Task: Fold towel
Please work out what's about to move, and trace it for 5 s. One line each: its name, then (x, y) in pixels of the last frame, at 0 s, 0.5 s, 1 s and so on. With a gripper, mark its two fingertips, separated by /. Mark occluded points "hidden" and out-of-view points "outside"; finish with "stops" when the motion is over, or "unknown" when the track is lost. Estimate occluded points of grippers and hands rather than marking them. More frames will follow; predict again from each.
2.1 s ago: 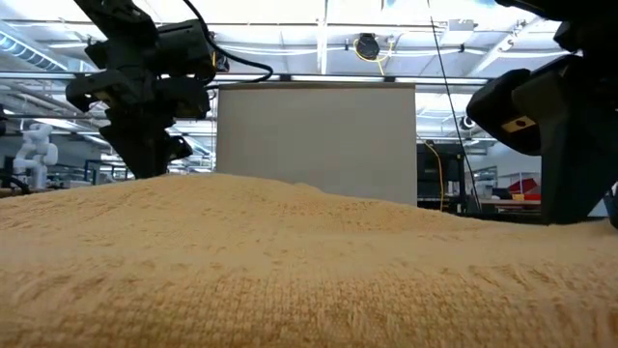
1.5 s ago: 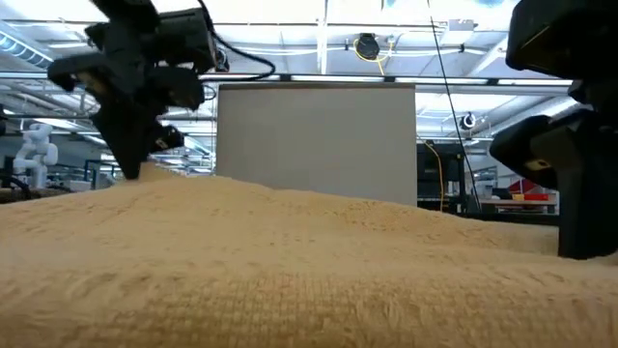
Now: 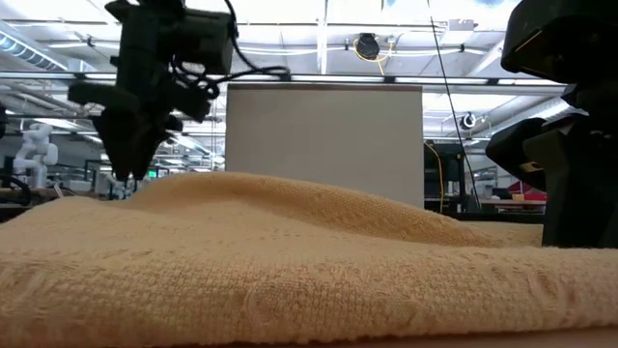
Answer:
robot's left gripper: (131, 180)/(115, 181) (36, 157)/outside outside outside outside outside outside outside stops
robot's right gripper: outside/(567, 291) outside/(567, 291) outside/(565, 290) (614, 304)/(562, 288) (611, 302)/(560, 287) (609, 301)/(559, 286) (609, 300)/(559, 286) (608, 300)/(559, 285) (609, 299)/(560, 286) (445, 135)/(436, 135) (401, 224)/(398, 218)

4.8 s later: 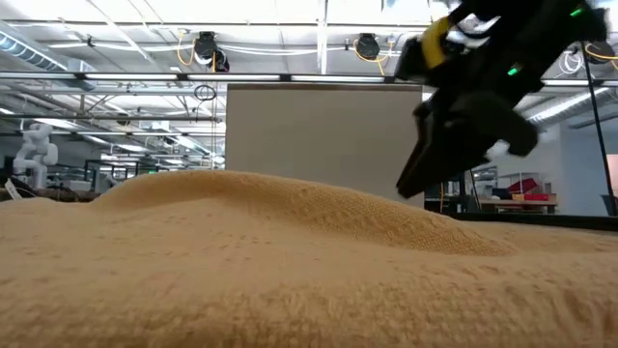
yellow towel: (299, 262) (297, 265) (304, 274) (304, 274) (304, 275) (306, 256) (309, 210) (313, 164) (298, 155) (303, 132) (350, 88)
robot's right gripper: (405, 190)/(402, 185) (405, 247)/(402, 240) (425, 249)/(421, 241) (504, 164)/(483, 167) outside outside outside outside outside outside outside

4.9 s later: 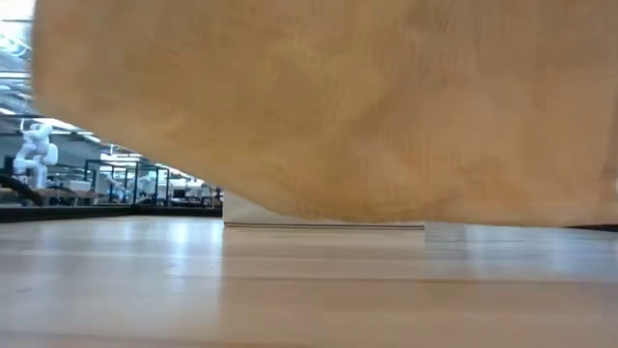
yellow towel: (338, 102) (396, 34) (348, 146) (323, 218) (333, 228) (333, 228) (333, 228) (332, 228) (331, 227) (333, 226) (337, 224)
robot's left gripper: outside outside outside (194, 70)/(190, 82) (204, 71)/(196, 83) (230, 159)/(219, 173) (280, 170)/(272, 180) (284, 207)/(270, 220) (293, 229)/(281, 244) stops
robot's right gripper: outside outside outside (531, 62)/(518, 53) (560, 92)/(536, 91) outside/(598, 155) outside/(613, 216) (612, 240)/(589, 230) (555, 233)/(541, 223) (527, 252)/(515, 241) (534, 231)/(533, 230)

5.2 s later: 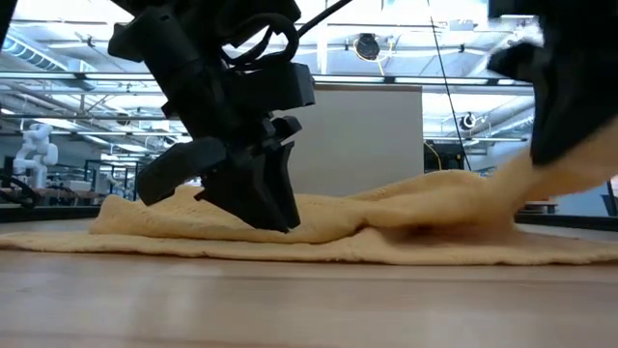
yellow towel: (346, 220) (362, 208) (362, 208) (362, 206) (357, 190) (351, 160) (297, 125) (180, 129) (126, 163) (157, 153) (181, 151)
robot's left gripper: (291, 230)/(279, 244) (262, 201)/(245, 216) (239, 192)/(218, 207) (261, 212)/(248, 231) (234, 210)/(234, 210) (243, 7)/(243, 7) outside outside outside outside outside
robot's right gripper: (538, 174)/(538, 174) (545, 112)/(545, 112) (546, 109)/(546, 109) (550, 106)/(550, 106) (554, 106)/(554, 106) outside outside outside outside (433, 12)/(408, 33) (378, 104)/(369, 110)

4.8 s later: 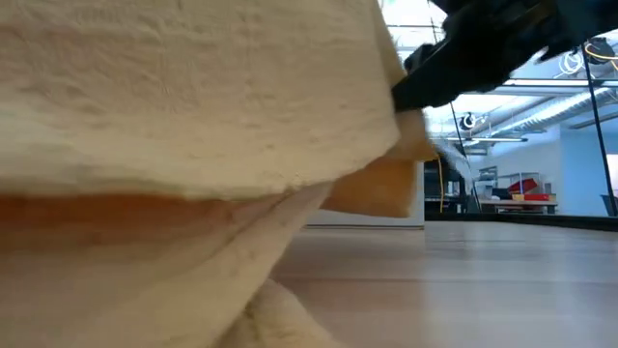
yellow towel: (183, 150) (177, 153) (169, 155) (164, 155) (162, 155) (163, 155) (160, 155) (164, 155) (160, 155) stops
robot's right gripper: (392, 97)/(380, 105) (378, 86)/(365, 98) (386, 145)/(370, 159) (349, 121)/(340, 134) (334, 122)/(332, 128) (335, 134)/(334, 140) (316, 180)/(313, 189) (376, 195)/(353, 218) (387, 105)/(352, 136) (330, 142)/(315, 166) (323, 98)/(306, 124)

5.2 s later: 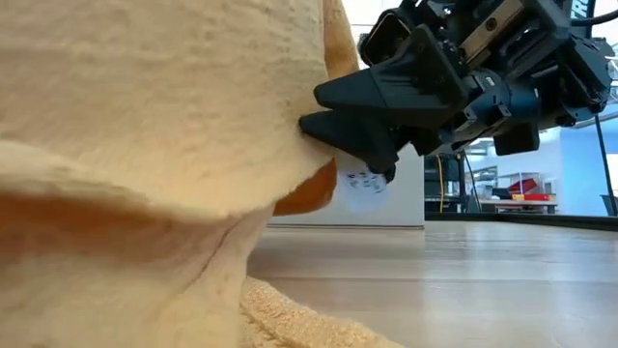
yellow towel: (160, 159) (169, 159) (206, 163) (146, 171) (147, 173) (150, 172) (155, 169) (233, 151) (365, 119) (333, 84) (314, 63)
robot's right gripper: (316, 102)/(302, 125) outside outside (532, 146)/(506, 155) (318, 188)/(321, 198) (238, 184)/(246, 198) (236, 107)/(236, 108) outside outside outside outside

